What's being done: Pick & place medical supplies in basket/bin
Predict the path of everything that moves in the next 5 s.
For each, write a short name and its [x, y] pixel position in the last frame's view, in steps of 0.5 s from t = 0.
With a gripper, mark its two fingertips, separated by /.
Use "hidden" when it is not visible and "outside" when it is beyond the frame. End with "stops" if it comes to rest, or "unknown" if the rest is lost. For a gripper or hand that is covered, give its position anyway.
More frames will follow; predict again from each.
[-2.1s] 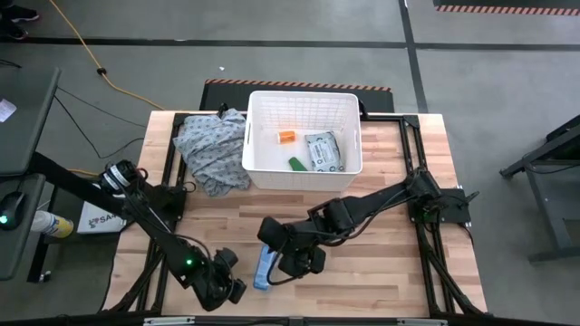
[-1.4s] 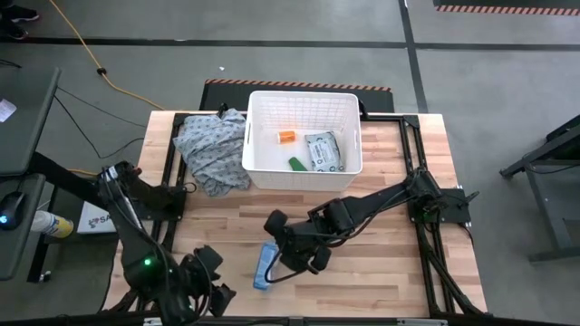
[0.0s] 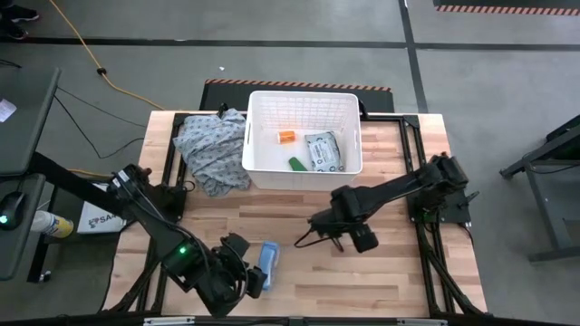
blue first aid kit box: [268, 265] [268, 265] [268, 265] [268, 265] [267, 266] [267, 266] [270, 258] [275, 243] [280, 230] [279, 192] [287, 148]
robot's left gripper: [247, 265]/[268, 275] [252, 257]/[275, 266] [253, 259]/[277, 267] [253, 257]/[277, 265] [255, 258]/[278, 267] [256, 262]/[278, 270] [262, 263]/[273, 267] [262, 251]/[273, 256] [267, 230]/[279, 237] [265, 203]/[276, 209] [282, 140]/[292, 149]
robot's right gripper: [356, 228]/[350, 216] [364, 231]/[362, 219] [356, 233]/[354, 221] [350, 234]/[348, 222] [349, 234]/[347, 223] [349, 234]/[346, 223] [347, 234]/[345, 223] [347, 232]/[344, 222] [356, 228]/[355, 219] [364, 237]/[363, 228] [359, 243]/[360, 234]

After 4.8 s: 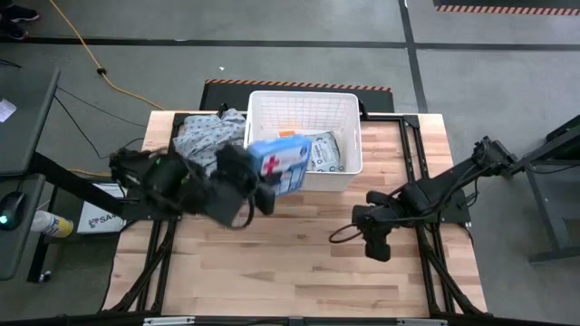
blue first aid kit box: [278, 166] [300, 121] [293, 96] [293, 101] [299, 115] [296, 127] [289, 135] [286, 140] [288, 149] stops
robot's left gripper: [270, 164]/[281, 172] [290, 119]/[300, 127] [287, 92]/[297, 98] [287, 98]/[296, 102] [294, 112]/[303, 115] [294, 125]/[302, 128] [284, 132]/[293, 134] [280, 137]/[289, 138] [283, 145]/[292, 147] [278, 144]/[290, 146] [278, 144]/[291, 146]
robot's right gripper: [363, 240]/[363, 230] [360, 246]/[362, 237] [367, 250]/[370, 241] [366, 243]/[368, 234] [366, 243]/[368, 234] [364, 242]/[367, 233] [363, 241]/[366, 232] [360, 243]/[363, 234] stops

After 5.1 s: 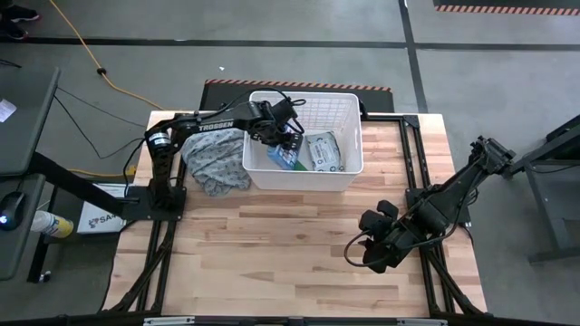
robot's left gripper: [278, 144]/[291, 146] [282, 142]/[294, 145] [284, 142]/[296, 146] [285, 141]/[296, 146] [295, 137]/[307, 142] [294, 137]/[308, 142] [299, 116]/[315, 125] [302, 122]/[318, 134] [304, 125]/[314, 146] [281, 146]/[286, 174] [257, 170]/[253, 203]
robot's right gripper: [359, 245]/[362, 236] [358, 243]/[361, 234] [358, 243]/[361, 234] [358, 242]/[360, 233] [358, 242]/[360, 233] [358, 242]/[360, 233] [358, 242]/[360, 234] [358, 242]/[361, 233] [355, 237]/[358, 228] [350, 227]/[353, 219] [364, 195]/[366, 186]

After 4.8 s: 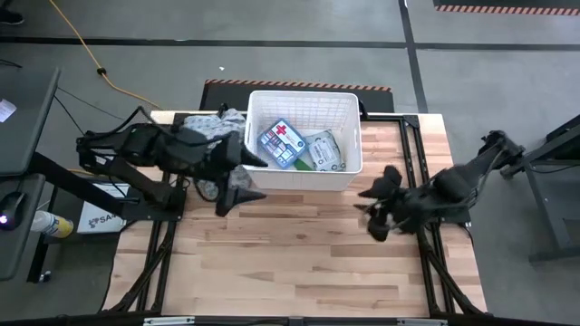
robot's left gripper: [267, 163]/[266, 194] [232, 168]/[231, 200] [216, 176]/[212, 210] [210, 174]/[209, 203] [215, 187]/[210, 210] [221, 197]/[215, 219] [225, 200]/[219, 221] [228, 202]/[221, 223] [229, 204]/[224, 225] [233, 200]/[231, 221] [231, 186]/[233, 207]
robot's right gripper: [352, 208]/[355, 199] [387, 181]/[388, 172] [412, 162]/[410, 154] [418, 158]/[417, 151] [418, 158]/[416, 150] [404, 175]/[401, 168] [398, 184]/[395, 176] [387, 198]/[384, 191] [377, 209]/[374, 203] [373, 207]/[370, 201] [373, 206]/[370, 200]

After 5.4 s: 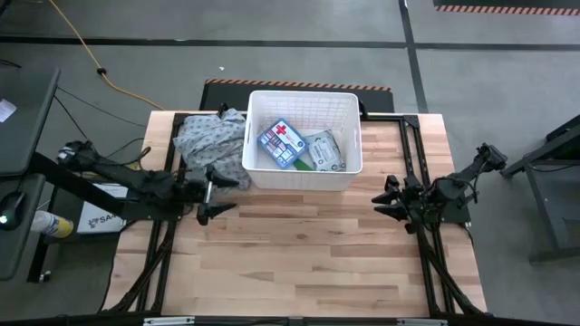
robot's right gripper: [375, 209]/[371, 202] [377, 209]/[373, 201] [376, 207]/[372, 199] [370, 205]/[368, 197] [366, 200]/[364, 192] stops

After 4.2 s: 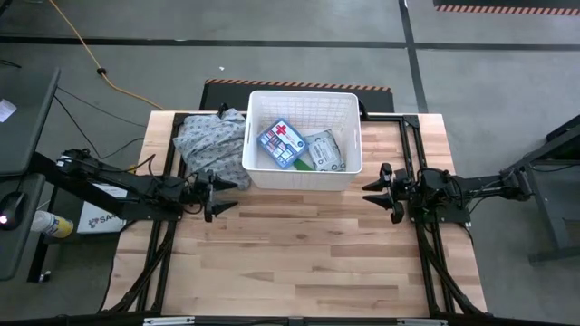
robot's left gripper: [238, 186]/[238, 204] [234, 187]/[235, 206] [233, 185]/[232, 203] [232, 183]/[230, 201] stops

